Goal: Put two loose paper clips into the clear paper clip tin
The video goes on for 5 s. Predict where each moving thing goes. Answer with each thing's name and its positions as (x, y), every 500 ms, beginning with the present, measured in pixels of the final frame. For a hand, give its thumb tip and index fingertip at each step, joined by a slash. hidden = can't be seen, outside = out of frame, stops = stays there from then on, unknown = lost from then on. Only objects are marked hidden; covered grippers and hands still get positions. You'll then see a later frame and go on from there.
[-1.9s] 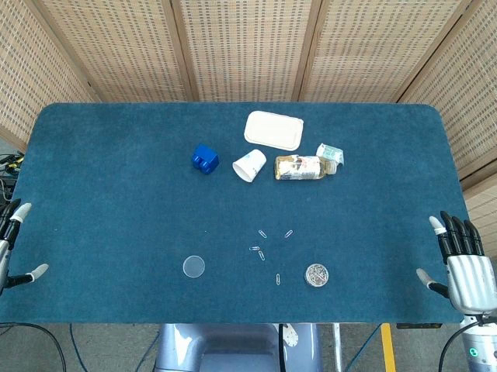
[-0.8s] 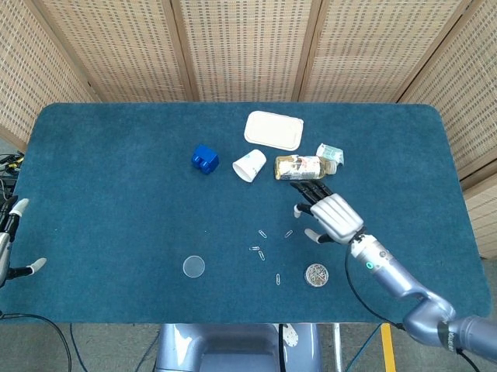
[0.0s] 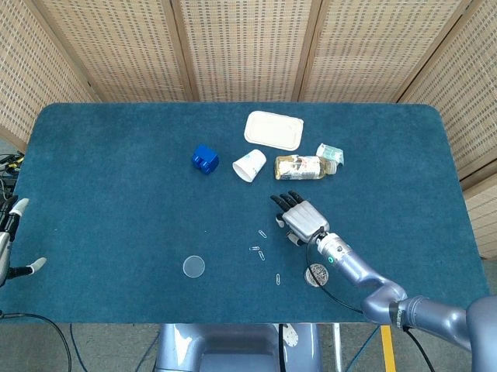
right robot hand: (289, 235)/(282, 226) (283, 239)/(276, 229) (285, 239)/(279, 231) (289, 236)/(284, 230) (292, 232)/(289, 229) (291, 229)/(289, 226) (281, 237)/(279, 234) (280, 261)/(278, 258) (292, 270)/(289, 267) (296, 272)/(294, 270) (304, 275)/(298, 270)

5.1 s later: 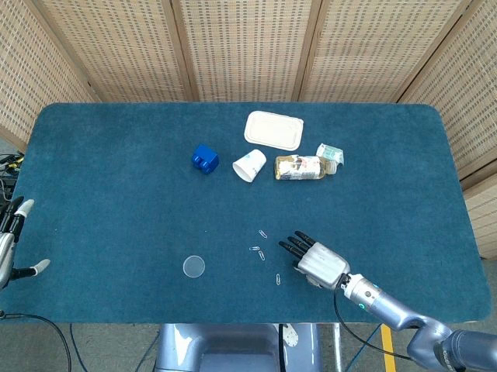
right robot hand: (307, 276)/(299, 270) (303, 262)/(293, 254) (285, 239)/(278, 230) (265, 243)/(258, 235) (249, 247)/(242, 239) (246, 249)/(241, 242) (252, 250)/(246, 244) (256, 250)/(251, 246) (256, 250)/(252, 246) (254, 243)/(252, 240) (278, 252)/(275, 250)

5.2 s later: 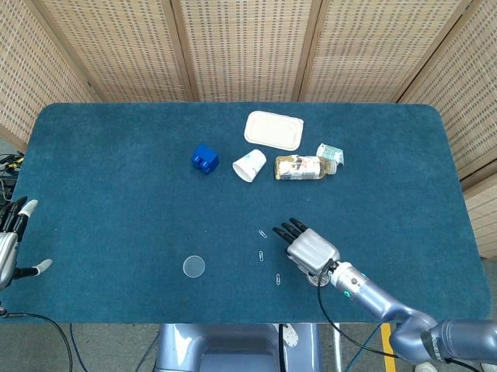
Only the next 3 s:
left robot hand: (51, 260)/(36, 201) (52, 262)/(39, 203) (52, 263)/(39, 203) (52, 263)/(39, 203) (51, 263)/(37, 203) (48, 267)/(32, 207) (45, 270)/(29, 211)
right robot hand: (294, 260)/(291, 258) (306, 266)/(303, 264) (308, 270)/(306, 268) (308, 272)/(306, 269) (319, 267)/(311, 258) (358, 261)/(352, 229) (391, 258)/(391, 206)

